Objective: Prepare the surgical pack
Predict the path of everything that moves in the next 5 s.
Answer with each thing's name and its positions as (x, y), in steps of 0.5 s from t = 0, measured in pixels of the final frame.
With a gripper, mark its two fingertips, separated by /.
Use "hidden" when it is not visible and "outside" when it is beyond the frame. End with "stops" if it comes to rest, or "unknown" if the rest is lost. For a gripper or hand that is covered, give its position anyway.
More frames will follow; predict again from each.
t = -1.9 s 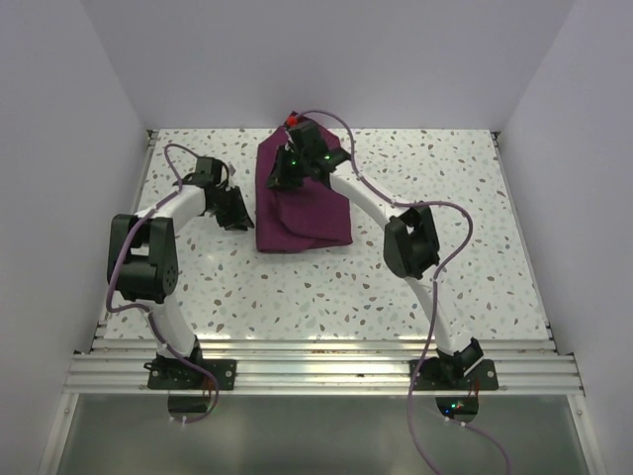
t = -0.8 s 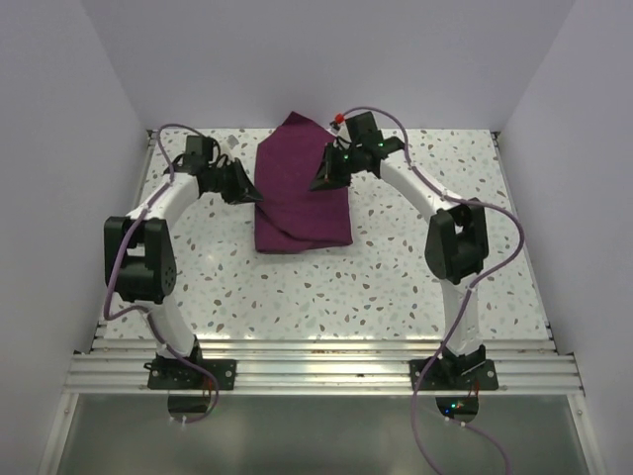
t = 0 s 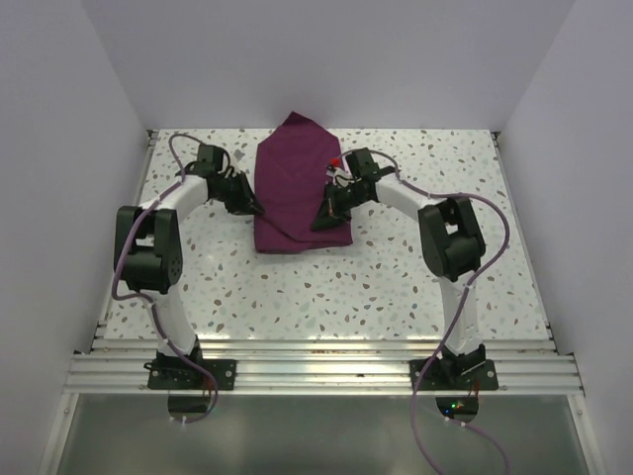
purple cloth surgical pack: (302, 190) (302, 190) (302, 190) (302, 190) (304, 210) (305, 218) stops
robot's left gripper: (262, 211)/(263, 211) (268, 170)/(269, 169) (274, 176)/(274, 176) (270, 184)/(270, 184) (271, 205)/(271, 205) (268, 209)/(269, 209) (273, 200)/(273, 199) (265, 180)/(266, 178) (265, 176)/(267, 173) (243, 169)/(249, 164) (259, 174)/(265, 170)
robot's right gripper: (312, 228)/(312, 228) (323, 155)/(323, 155) (333, 180)/(333, 180) (333, 186)/(333, 186) (337, 206)/(337, 206) (341, 206)/(341, 206) (326, 193)/(326, 193) (327, 171)/(327, 171) (330, 170)/(330, 170) (347, 157)/(354, 167) (330, 165)/(338, 171)

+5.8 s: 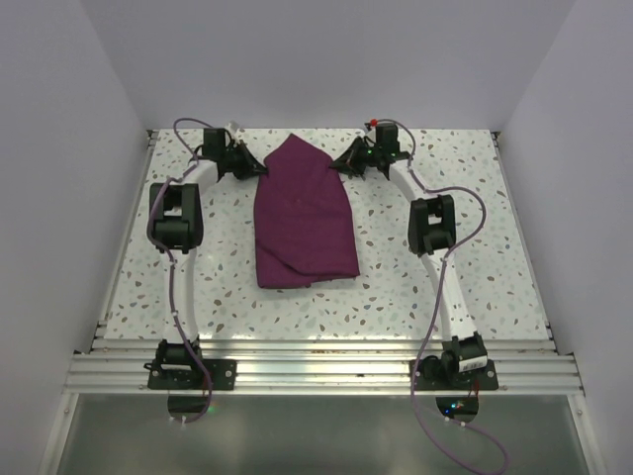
purple cloth surgical pack: (304, 219) (304, 220) (307, 230) (310, 249) (313, 261) (313, 262) (313, 263) (311, 266) stops
robot's left gripper: (267, 171)/(267, 171) (264, 163)/(264, 163) (267, 199)/(267, 199) (262, 245)/(262, 245) (257, 261)/(260, 260) (245, 254)/(250, 253) (241, 252)/(246, 252) (240, 255)/(244, 254) (236, 256)/(240, 255) (243, 267)/(244, 266) (223, 239)/(234, 236)
robot's right gripper: (329, 168)/(329, 168) (333, 154)/(334, 154) (348, 188)/(348, 188) (358, 228)/(358, 228) (365, 276)/(372, 279) (339, 203)/(358, 206) (308, 229)/(320, 230) (308, 236)/(309, 236) (319, 330)/(335, 324) (368, 259)/(371, 259) (365, 275)/(367, 276)

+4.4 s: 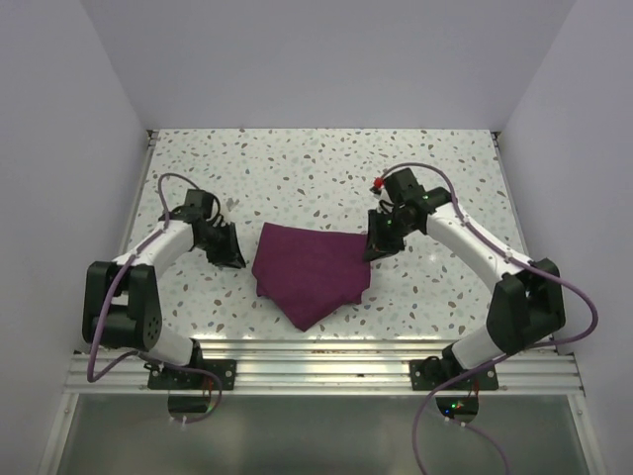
purple cloth surgical pack: (310, 270) (310, 270) (296, 259) (295, 258) (295, 258) (294, 257) stops
robot's left gripper: (243, 265)/(244, 265) (223, 245)/(234, 243) (235, 235)/(250, 234) (270, 256)/(290, 264) (282, 280)/(299, 294) (280, 284)/(284, 288) (285, 284)/(285, 284) (292, 282)/(292, 282) (297, 284)/(297, 284) (300, 285)/(300, 285) (294, 273)/(309, 284)
robot's right gripper: (363, 259)/(366, 259) (369, 277)/(371, 277) (329, 231)/(331, 232) (366, 212)/(391, 227) (369, 262)/(397, 274) (354, 276)/(381, 288) (345, 286)/(348, 288) (315, 274)/(315, 274) (300, 266)/(300, 266) (306, 269)/(306, 269) (326, 280)/(326, 280)

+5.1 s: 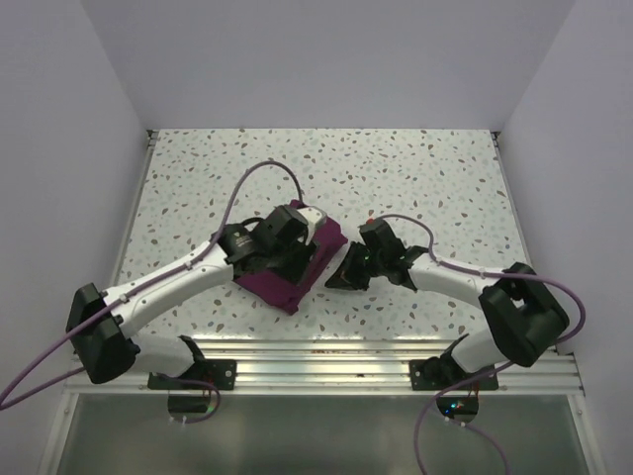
purple cloth surgical pack: (290, 256) (284, 257) (282, 256) (282, 256) (282, 256) (280, 256) (282, 256) (287, 254) (292, 252) (295, 248) (299, 230)
robot's left gripper: (290, 266)/(305, 276) (295, 265)/(300, 268) (304, 269)/(306, 270) (297, 263)/(301, 265) (305, 246)/(311, 249) (310, 250)/(315, 252) (307, 264)/(312, 266) (302, 266)/(308, 270) (294, 300)/(298, 302) (293, 303)/(297, 304) (285, 281)/(290, 282)
robot's right gripper: (326, 284)/(326, 284) (302, 292)/(302, 292) (289, 280)/(289, 280) (318, 269)/(318, 269) (329, 261)/(329, 261) (318, 248)/(318, 248) (320, 248)/(320, 248) (322, 217)/(322, 217) (317, 243)/(317, 243) (324, 243)/(324, 243) (334, 239)/(334, 239)

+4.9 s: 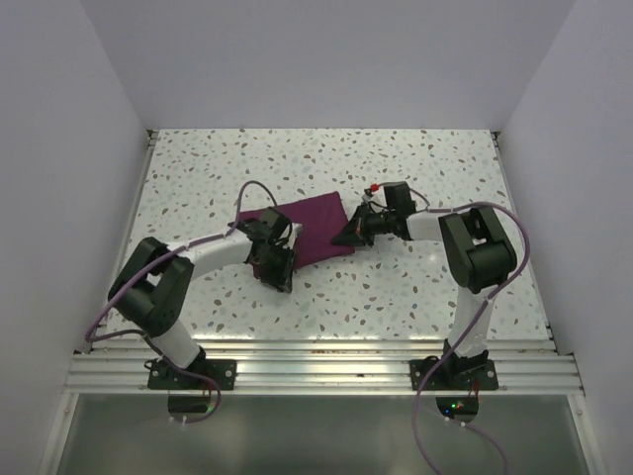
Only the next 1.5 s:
purple cloth surgical pack: (297, 234) (304, 222) stops
robot's left gripper: (285, 288)/(290, 289) (280, 271)/(286, 272) (285, 247)/(291, 248) (278, 256)/(283, 256)
robot's right gripper: (333, 242)/(333, 242) (339, 225)/(339, 226) (334, 224)/(334, 225) (336, 241)/(336, 241)

